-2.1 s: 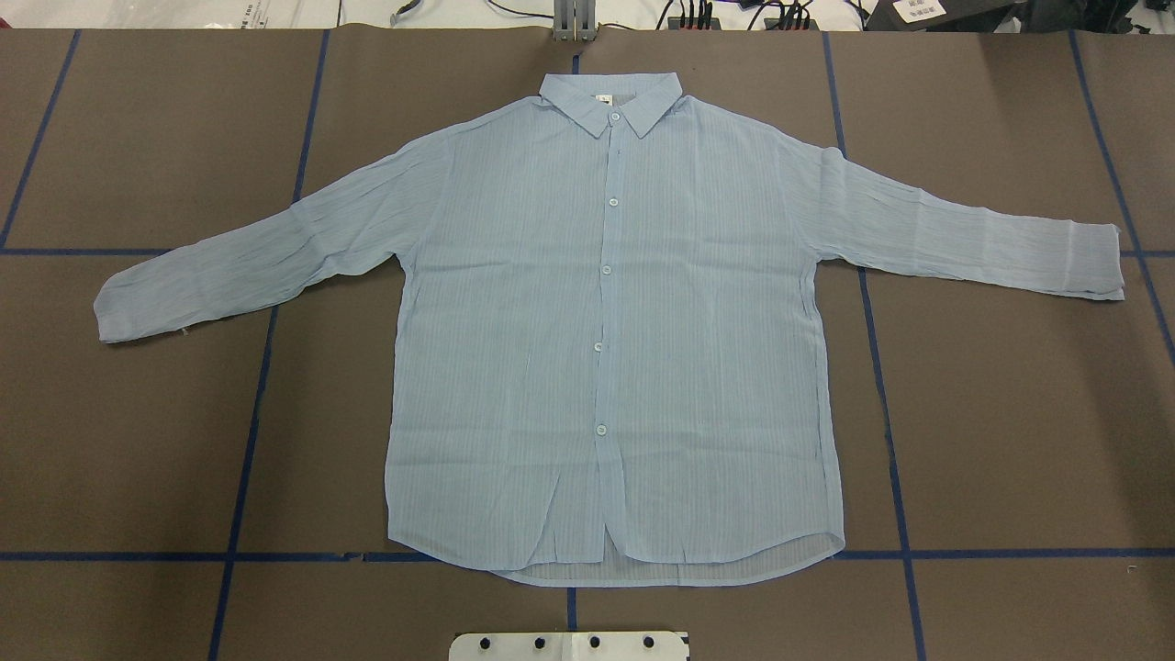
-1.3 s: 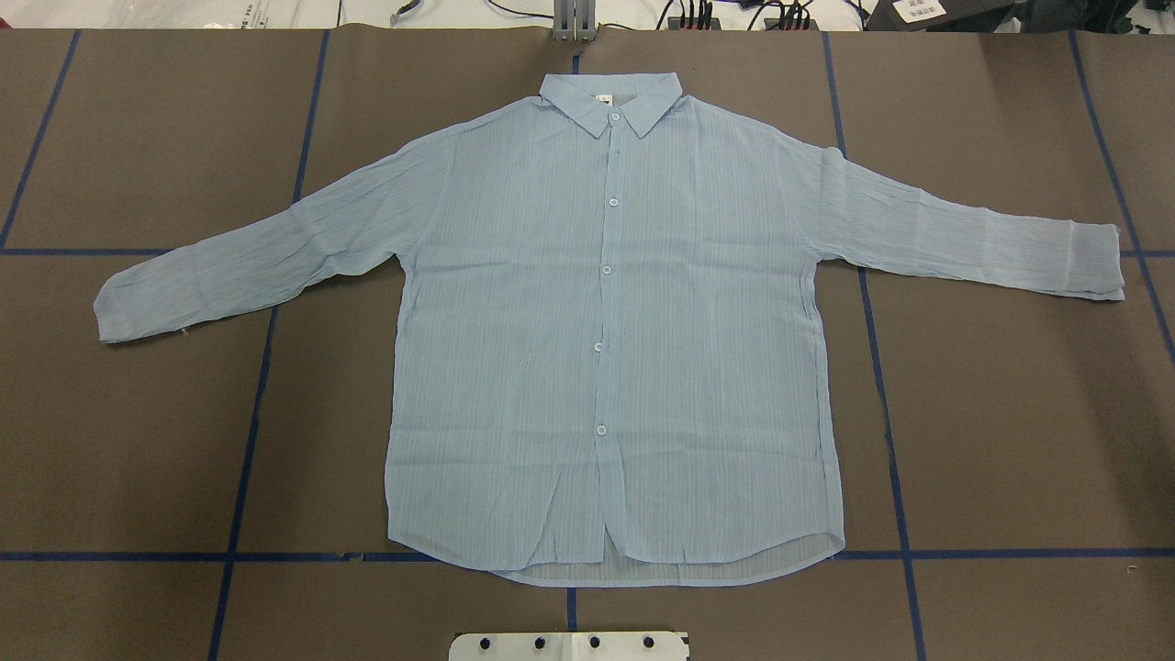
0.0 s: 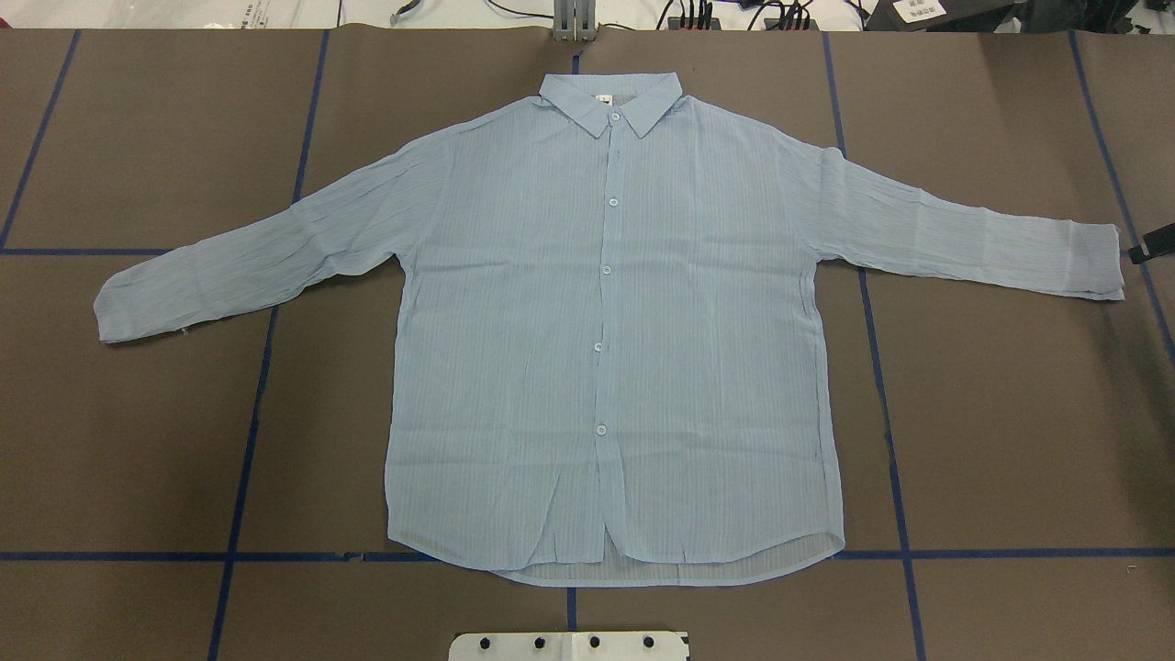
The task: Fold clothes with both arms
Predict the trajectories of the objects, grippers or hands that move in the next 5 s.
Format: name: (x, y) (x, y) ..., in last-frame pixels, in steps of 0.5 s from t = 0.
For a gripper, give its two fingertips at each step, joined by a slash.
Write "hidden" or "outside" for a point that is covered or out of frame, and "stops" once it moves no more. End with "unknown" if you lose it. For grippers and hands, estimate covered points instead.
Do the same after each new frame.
light blue button-up shirt: (610, 323) (610, 323) (610, 323) (610, 323) (610, 323) (609, 323) (597, 323) (580, 324) stops
robot's right gripper: (1130, 254)/outside (1094, 266)/(1150, 255) (1098, 277)/(1146, 268) (1098, 279)/(1135, 273) (1102, 280)/(1120, 276) (1093, 266)/(1095, 266) (1019, 201)/(1021, 201) (804, 146)/(805, 146) (620, 152)/(622, 152) (552, 190)/(553, 190) (509, 205)/(514, 205)

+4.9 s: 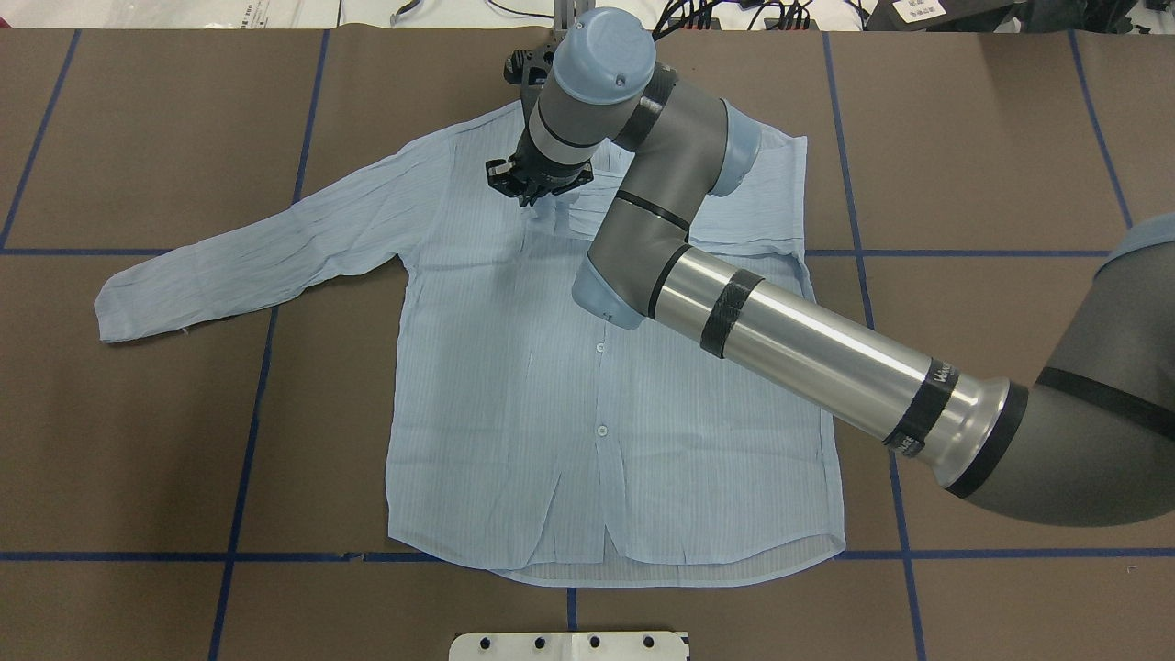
robot's left gripper: outside outside outside (21, 274)/(88, 267) (61, 302)/(117, 299) (80, 301)/(124, 299) (88, 300)/(124, 298) (89, 302)/(120, 300) (108, 299)/(109, 299) (128, 282)/(129, 282) (219, 208)/(220, 208)
robot's right gripper: (520, 201)/(522, 201) (468, 214)/(500, 210) (473, 207)/(542, 200) (590, 187)/(661, 179) (658, 184)/(728, 174) (662, 183)/(732, 173) (662, 183)/(732, 172) (661, 182)/(732, 172) (665, 184)/(735, 174) (712, 183)/(781, 172) (809, 189)/(874, 172)

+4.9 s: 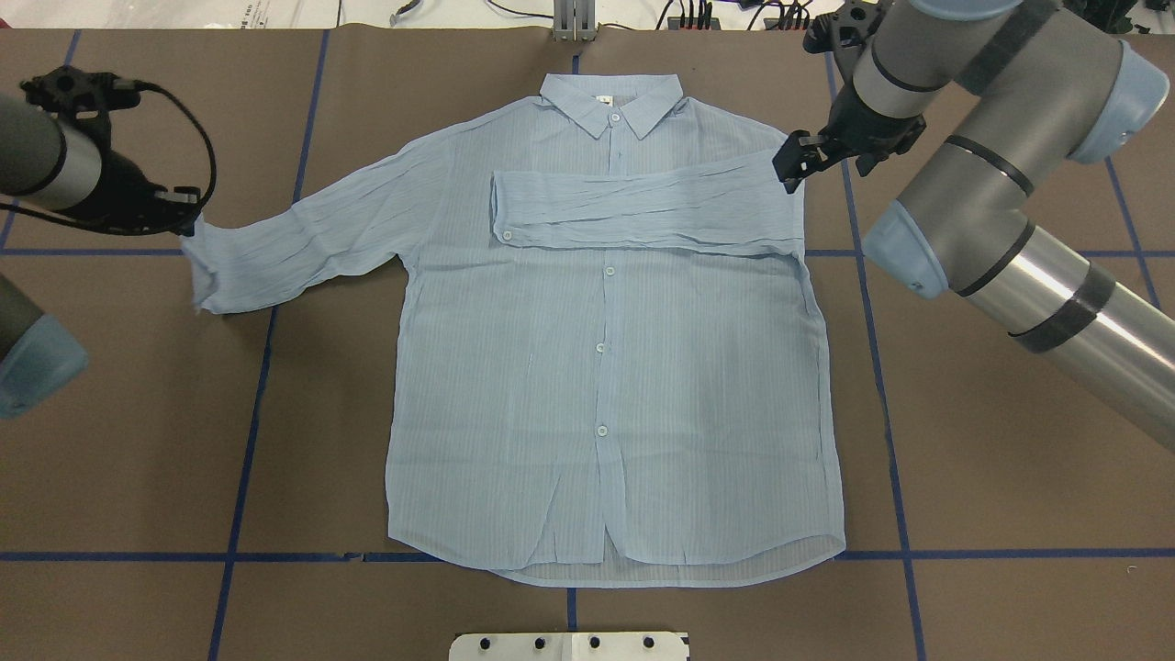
light blue button-up shirt: (582, 329) (597, 330) (610, 330) stops
robot's left gripper: (191, 228)/(192, 228) (318, 160)/(319, 159) (436, 92)/(437, 92) (502, 48)/(503, 48) (553, 65)/(553, 65) (615, 117)/(617, 116) (656, 172)/(657, 171) (680, 216)/(681, 216) (698, 219)/(726, 204) (666, 228)/(728, 193) (564, 268)/(629, 240)
robot's right gripper: (787, 186)/(853, 170) (863, 205)/(928, 186) (879, 211)/(944, 190) (878, 210)/(944, 190) (879, 211)/(944, 191) (879, 211)/(944, 192) (876, 210)/(942, 191) (875, 208)/(940, 189) (875, 209)/(941, 189) (874, 209)/(940, 192) (845, 276)/(911, 268)

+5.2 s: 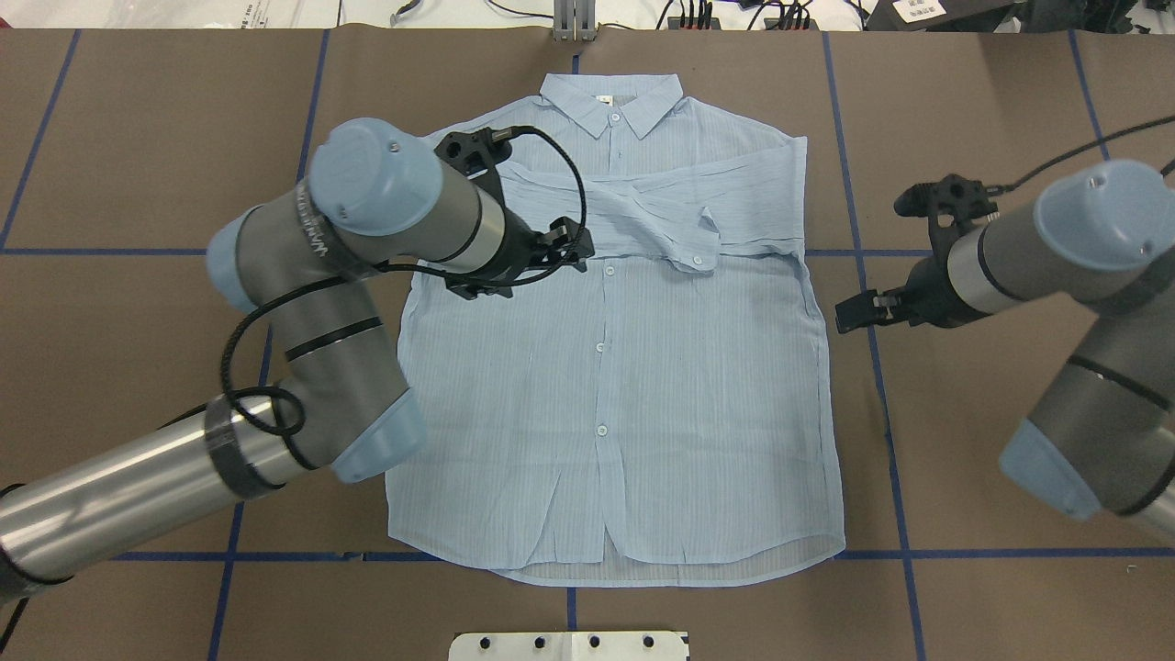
robot's left gripper: (516, 285)/(584, 262) (423, 320)/(496, 303) (420, 323)/(495, 307) (421, 323)/(496, 307) (421, 324)/(496, 308) (422, 323)/(496, 308) (402, 343)/(476, 328) (365, 435)/(441, 422) (357, 475)/(428, 465) (372, 505)/(433, 496) (384, 512)/(424, 506)
robot's right gripper: (839, 321)/(903, 314) (819, 440)/(884, 435) (808, 496)/(874, 491) (814, 507)/(866, 502) (815, 516)/(852, 513) (822, 522)/(841, 520) (829, 526)/(829, 526) (819, 527)/(819, 527) (812, 527)/(812, 527) stops

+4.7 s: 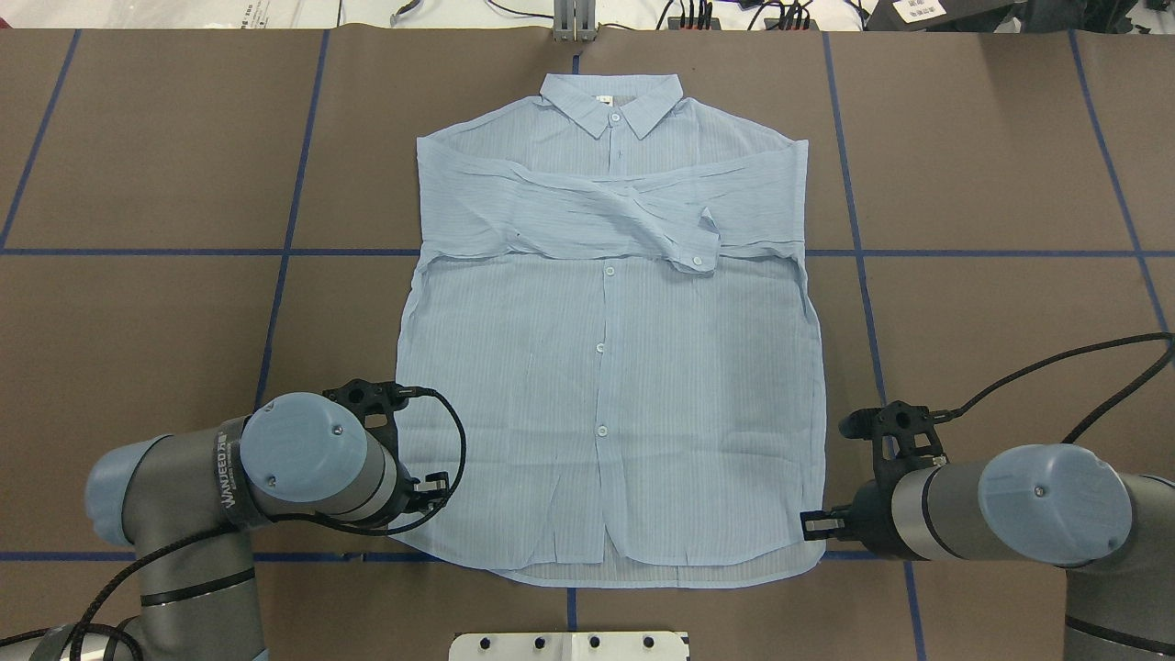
light blue button-up shirt: (610, 336) (610, 336) (610, 337) (610, 337) (610, 337) (610, 333) (612, 324) (613, 313) (609, 282) (607, 241) (608, 216)
robot's left gripper: (379, 511)/(429, 503) (395, 511)/(413, 508) (402, 510)/(403, 510) (371, 518)/(372, 518) (371, 516)/(372, 516) (365, 492)/(366, 492) (361, 475)/(362, 475) (366, 471)/(367, 471) (370, 379)/(370, 379) (355, 282)/(356, 282) (374, 197)/(375, 196)
robot's right gripper: (812, 523)/(812, 523) (813, 520)/(813, 520) (813, 513)/(813, 513) (821, 492)/(821, 492) (840, 458)/(840, 458) (847, 447)/(847, 447) (856, 434)/(856, 434) (864, 422)/(864, 422) (846, 377)/(846, 377) (844, 252)/(844, 252) (827, 155)/(827, 155)

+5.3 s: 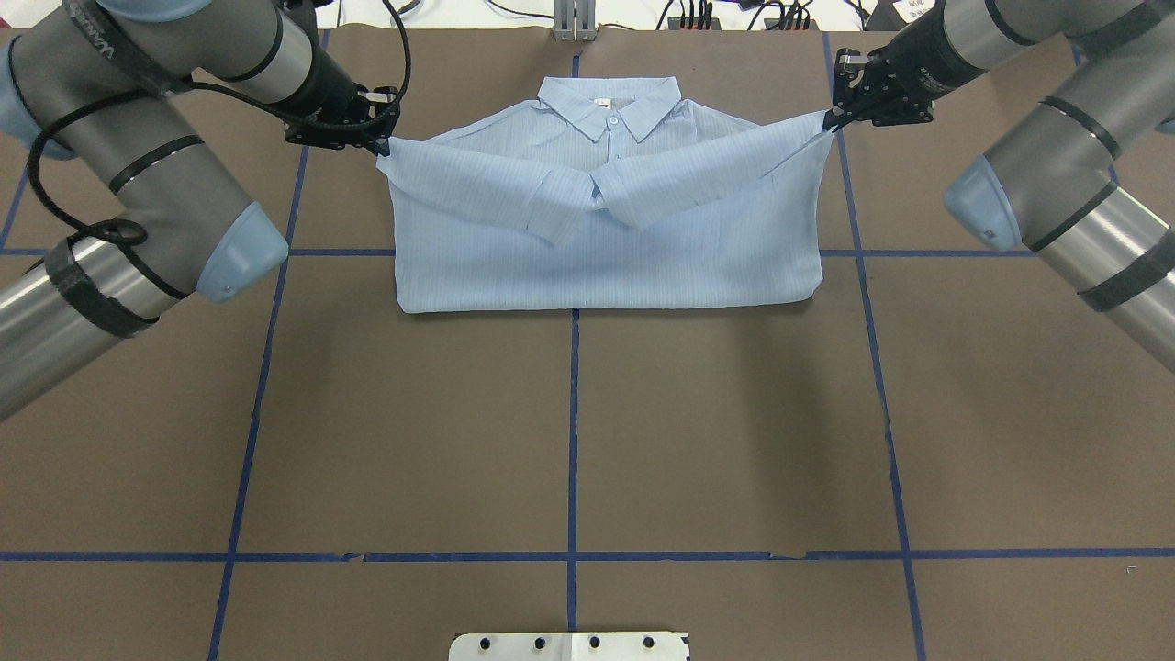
light blue button-up shirt: (608, 204) (610, 202) (610, 202) (610, 202) (610, 202) (610, 202) (610, 202) (610, 202) (617, 207) (637, 223) (705, 297)
robot's left gripper: (384, 151)/(384, 150) (404, 132)/(405, 132) (406, 134)/(406, 134) (398, 135)/(415, 130) (371, 131)/(428, 116) (357, 133)/(417, 117) (355, 133)/(416, 117) (353, 136)/(413, 120) (354, 140)/(414, 123) (350, 143)/(410, 127) (345, 146)/(405, 127)
robot's right gripper: (824, 124)/(824, 124) (823, 113)/(823, 113) (801, 116)/(801, 116) (791, 111)/(801, 115) (761, 124)/(813, 141) (762, 231)/(821, 243) (764, 276)/(822, 284) (770, 275)/(821, 282) (799, 278)/(805, 279) (842, 318)/(843, 318) (891, 445)/(891, 445)

